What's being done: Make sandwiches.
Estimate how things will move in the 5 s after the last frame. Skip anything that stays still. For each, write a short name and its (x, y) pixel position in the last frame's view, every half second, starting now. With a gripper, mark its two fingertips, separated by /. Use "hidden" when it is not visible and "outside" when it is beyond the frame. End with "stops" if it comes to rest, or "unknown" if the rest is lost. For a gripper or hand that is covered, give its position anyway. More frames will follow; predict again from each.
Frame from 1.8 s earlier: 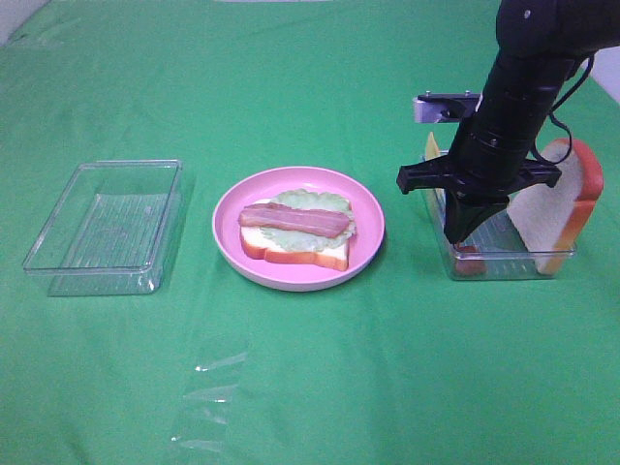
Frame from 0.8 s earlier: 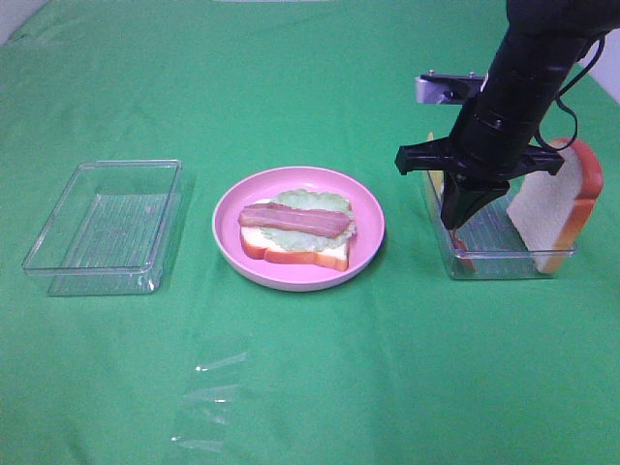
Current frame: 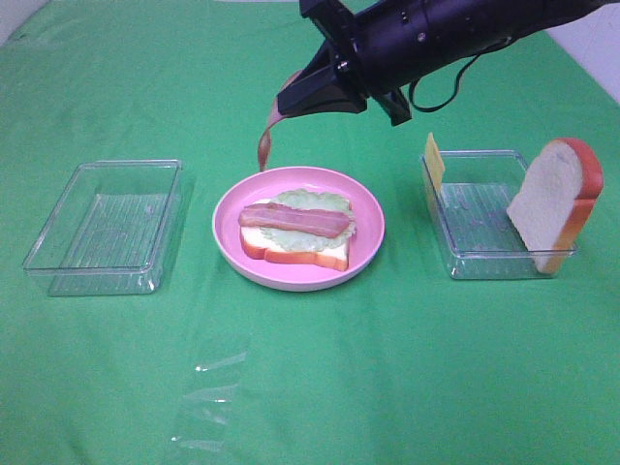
bacon strip: (274, 114) (231, 156) (244, 193) (267, 212) (285, 214) (298, 216) stops
black robot gripper: (277, 103)/(281, 114) (234, 145)/(238, 155) (245, 189)/(250, 198) (273, 203)/(288, 211) (280, 196)/(325, 207) (300, 184)/(368, 194) (347, 160)/(423, 168) (394, 140)/(476, 146) (393, 163)/(470, 169) (406, 172)/(456, 175) (418, 173)/(446, 174)

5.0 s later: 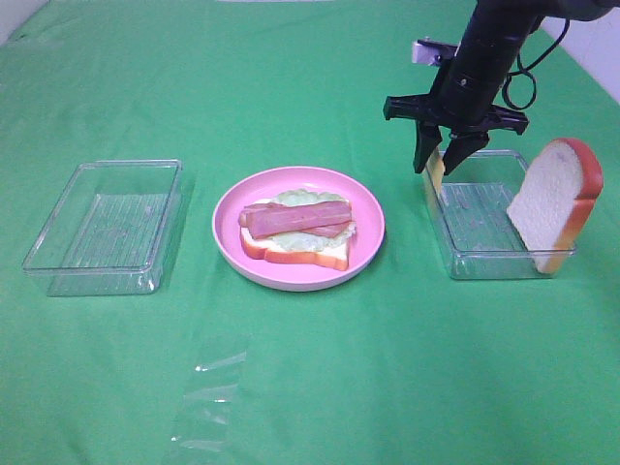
yellow cheese slice: (433, 171) (436, 172) (443, 167) (423, 109) (345, 105) (267, 170) (264, 190) (280, 215) (284, 224) stops
black robot gripper: (418, 173)/(446, 174) (428, 174)/(439, 174) (440, 161)/(445, 161) (421, 103)/(426, 104) (344, 94)/(348, 102) (263, 160)/(268, 169) (259, 181)/(264, 190) (281, 199)/(307, 203) (310, 166)/(376, 167) (423, 119)/(517, 113) (520, 110)/(599, 102)

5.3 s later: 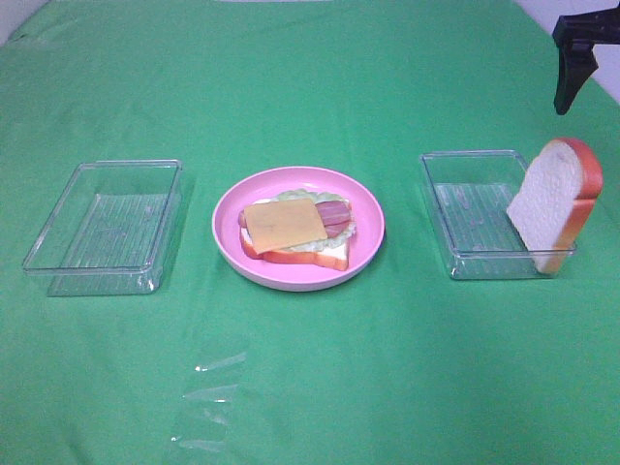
white bread slice: (555, 203) (555, 203) (555, 203) (555, 203) (554, 203) (537, 167) (514, 118) (436, 94) (327, 144) (294, 170) (286, 187)
black robot gripper: (560, 114)/(618, 108) (532, 158)/(618, 161) (532, 175)/(612, 177) (541, 181)/(600, 179) (550, 187)/(587, 181) (538, 150)/(568, 150) (518, 98)/(546, 108) (446, 73)/(470, 92) (338, 124)/(359, 144) (304, 152)/(324, 171) (295, 168)/(315, 186)

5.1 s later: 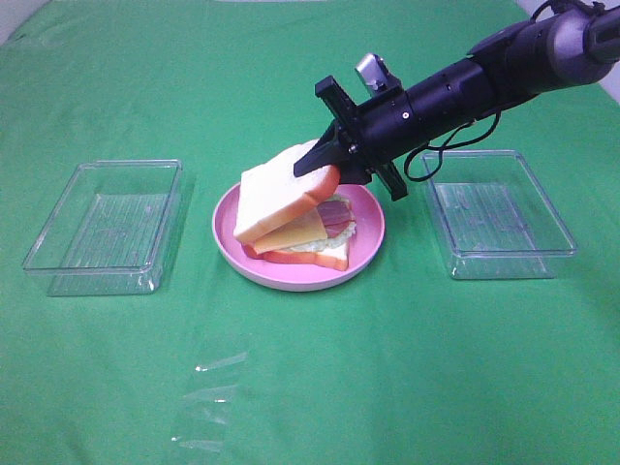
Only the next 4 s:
white bread slice: (286, 192) (295, 201) (299, 207) (301, 211) stops
black robot gripper: (294, 172)/(315, 190) (293, 174)/(339, 202) (351, 164)/(413, 186) (439, 151)/(509, 160) (539, 182)/(571, 189) (618, 207)/(618, 213) outside outside outside

